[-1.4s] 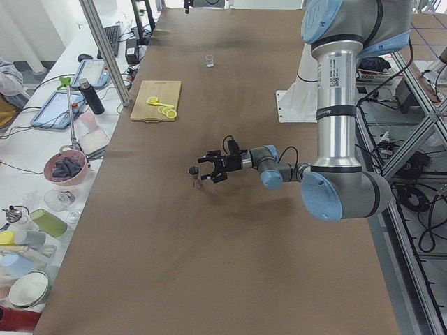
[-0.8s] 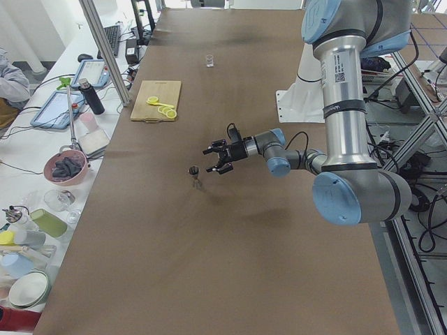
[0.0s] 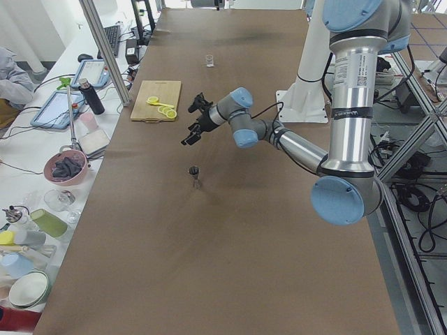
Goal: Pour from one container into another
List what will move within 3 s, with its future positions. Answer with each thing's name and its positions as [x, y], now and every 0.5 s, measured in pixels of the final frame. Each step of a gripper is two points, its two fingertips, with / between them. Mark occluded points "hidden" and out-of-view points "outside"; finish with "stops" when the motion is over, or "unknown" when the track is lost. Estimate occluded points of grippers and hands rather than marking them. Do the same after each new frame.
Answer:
robot's left gripper: [187, 144]/[193, 131] [164, 172]/[169, 154] [172, 222]/[169, 200] [179, 244]/[182, 219] [181, 247]/[185, 221] [184, 252]/[188, 226] [183, 246]/[188, 221]
robot's right gripper: [219, 15]/[221, 8] [221, 16]/[223, 9] [221, 16]/[224, 9] [222, 16]/[224, 9] [223, 16]/[225, 9] [227, 13]/[230, 6] [228, 13]/[231, 6]

